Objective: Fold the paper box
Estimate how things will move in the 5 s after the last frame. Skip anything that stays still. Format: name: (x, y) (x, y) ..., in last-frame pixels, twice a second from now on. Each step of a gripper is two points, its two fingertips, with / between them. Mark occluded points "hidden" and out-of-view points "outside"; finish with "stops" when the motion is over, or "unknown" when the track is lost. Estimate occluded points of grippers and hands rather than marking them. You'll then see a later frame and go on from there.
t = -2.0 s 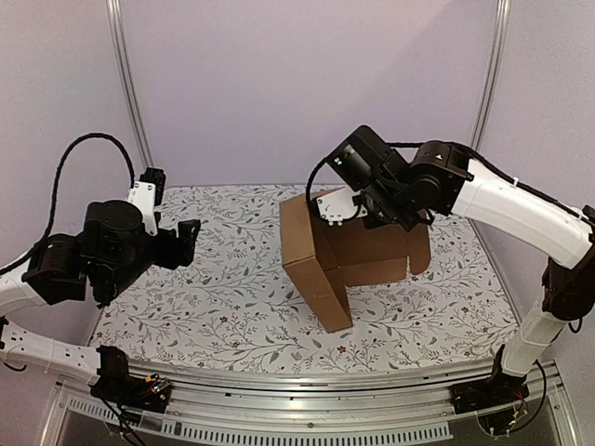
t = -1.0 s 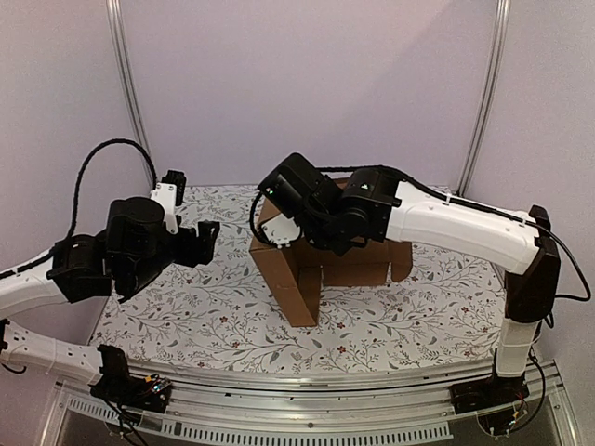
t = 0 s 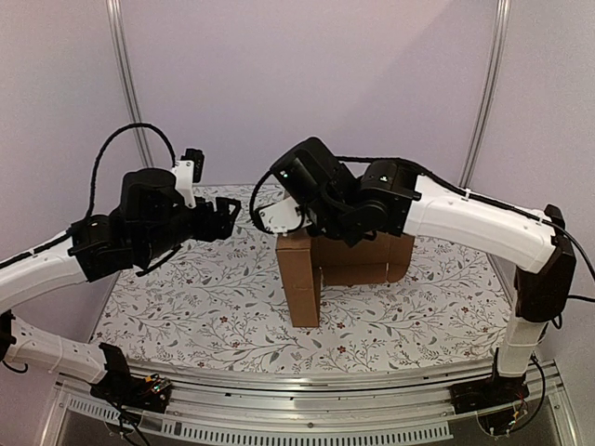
brown cardboard box: (332, 242) (332, 242) (332, 242) (332, 242) (332, 242) (332, 242) (326, 242) (317, 242) (305, 243) (302, 249) (315, 259)
robot's left gripper: (205, 202)/(239, 204) (228, 201)/(260, 206) (254, 197)/(281, 202) (259, 202)/(281, 205) (263, 197)/(285, 200) (269, 202)/(290, 205) (269, 202)/(289, 205) (259, 207)/(278, 209) (239, 212)/(258, 213) (222, 238)/(238, 239) (236, 273)/(250, 273)
robot's right gripper: (316, 206)/(306, 176) (347, 185)/(368, 135) (391, 190)/(427, 164) (416, 207)/(449, 198) (416, 205)/(443, 205) (400, 210)/(418, 208) (399, 213)/(407, 210) (393, 206)/(395, 205) (376, 195)/(376, 195) (346, 185)/(346, 185) (324, 195)/(325, 194)

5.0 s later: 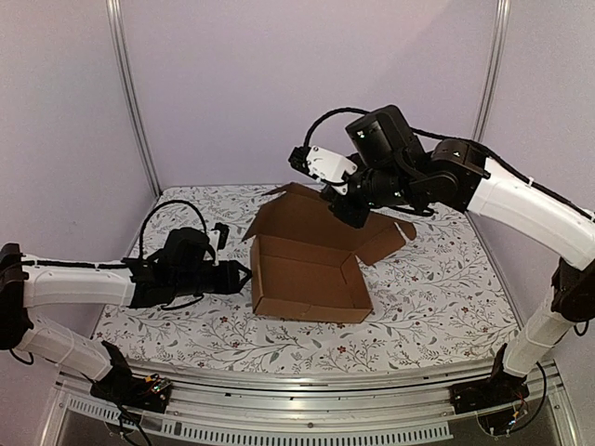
robot's left gripper: (236, 274)/(251, 273) (226, 281)/(246, 282) (219, 267)/(245, 271) (216, 244)/(250, 253) (227, 234)/(256, 251) (234, 224)/(257, 241) (242, 223)/(259, 237) (248, 219)/(256, 226) (251, 224)/(252, 225) (248, 220)/(248, 221) (245, 222)/(246, 222)
robot's right gripper: (322, 196)/(323, 196) (311, 216)/(313, 209) (311, 222)/(320, 198) (367, 227)/(389, 192) (385, 252)/(410, 221) (389, 259)/(413, 228) (391, 260)/(415, 230) (391, 261)/(416, 231) (392, 258)/(418, 229) (402, 238)/(432, 222) (379, 236)/(405, 224)

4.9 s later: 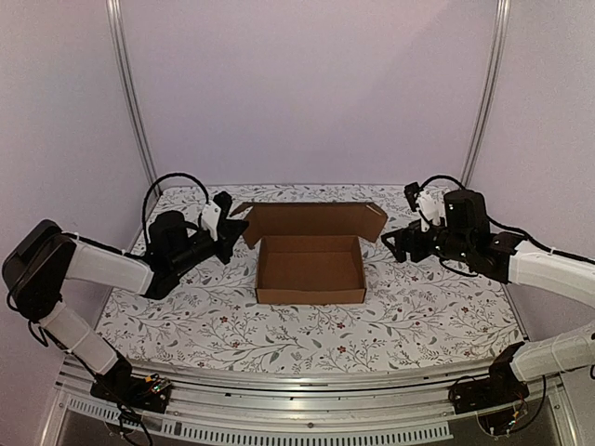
brown cardboard box: (311, 253) (311, 250) (312, 248) (313, 246) (313, 246) (317, 246) (320, 245) (326, 245) (331, 243) (333, 246) (336, 249)
robot's left gripper: (245, 222)/(246, 223) (246, 219)/(247, 220) (248, 217)/(249, 217) (250, 216)/(250, 216) (250, 216)/(250, 216) (251, 212)/(252, 212) (257, 208)/(257, 209) (265, 206)/(266, 206) (271, 205)/(272, 205) (283, 210)/(283, 210) (286, 214)/(287, 214)
robot's right gripper: (383, 238)/(410, 226) (377, 227)/(396, 216) (372, 218)/(383, 208) (374, 218)/(379, 212) (376, 211)/(379, 208) (374, 210)/(375, 210) (372, 211)/(373, 211) (380, 207)/(380, 207) (379, 203)/(379, 203) (386, 215)/(386, 215) (388, 220)/(388, 220)

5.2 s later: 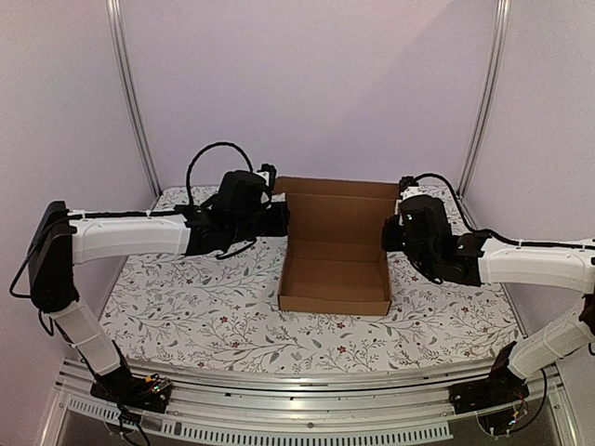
brown cardboard box: (337, 250) (340, 246) (344, 253) (341, 262) (336, 270) (339, 274) (343, 273) (346, 272) (340, 278) stops
robot's left gripper: (289, 217)/(289, 217) (290, 240)/(290, 241) (290, 246)/(291, 246) (286, 251)/(286, 251) (278, 256)/(278, 256) (282, 263)/(282, 263) (293, 280)/(293, 280) (283, 289)/(300, 290) (278, 302)/(310, 309) (275, 307)/(307, 320) (259, 283)/(287, 295)
robot's right gripper: (390, 221)/(390, 221) (392, 234)/(393, 234) (387, 244)/(402, 243) (406, 255)/(426, 252) (401, 225)/(418, 222) (364, 213)/(374, 211) (346, 226)/(349, 225) (345, 246)/(346, 246) (347, 256)/(347, 256) (345, 257)/(345, 257) (343, 260)/(343, 260)

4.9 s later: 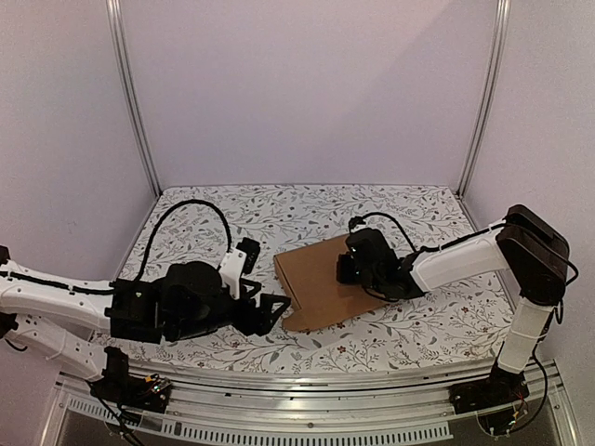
brown cardboard box: (338, 282) (338, 282) (338, 282) (339, 282) (328, 281) (309, 281) (302, 282) (301, 282) (302, 283) (306, 285) (314, 283)
robot's left gripper: (261, 287)/(289, 301) (263, 294)/(288, 299) (267, 282)/(292, 280) (271, 285)/(291, 281) (279, 280)/(289, 277) (258, 271)/(265, 269) (234, 278)/(250, 274) (230, 279)/(256, 272) (228, 282)/(251, 270) (237, 287)/(257, 274) (248, 285)/(266, 270)
robot's right gripper: (344, 260)/(344, 260) (345, 259)/(349, 258) (363, 232)/(386, 228) (370, 243)/(387, 244) (370, 251)/(380, 253) (359, 257)/(362, 258) (351, 262)/(361, 265) (353, 262)/(360, 264) (354, 264)/(360, 265) (358, 261)/(358, 262) (365, 259)/(365, 259)

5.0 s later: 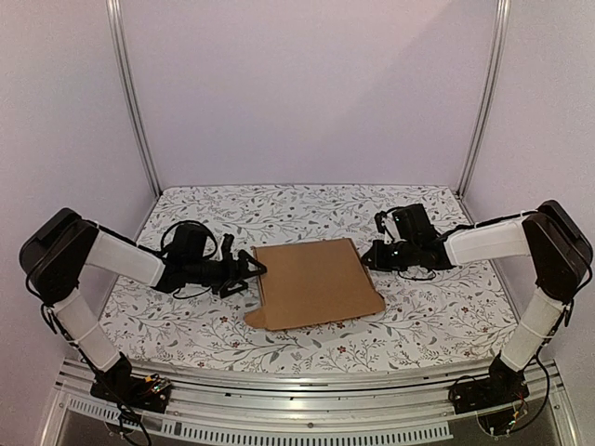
brown cardboard box: (313, 283) (317, 282) (319, 278) (320, 277) (314, 268) (296, 259) (278, 263) (267, 276) (266, 299) (270, 314) (273, 322)
robot's left gripper: (248, 285)/(266, 269) (264, 286)/(277, 267) (272, 278)/(280, 262) (274, 278)/(280, 263) (269, 270)/(273, 254) (246, 253)/(246, 235) (225, 253)/(222, 234) (219, 263)/(214, 243) (225, 279)/(220, 261) (228, 286)/(223, 269) (231, 290)/(225, 274)
robot's right gripper: (365, 259)/(365, 259) (370, 260)/(370, 260) (372, 260)/(372, 260) (372, 262)/(375, 262) (372, 240)/(386, 241) (375, 219)/(397, 206) (368, 268)/(373, 219) (360, 301)/(366, 249) (358, 313)/(359, 274) (368, 323)/(368, 288) (366, 336)/(365, 301)

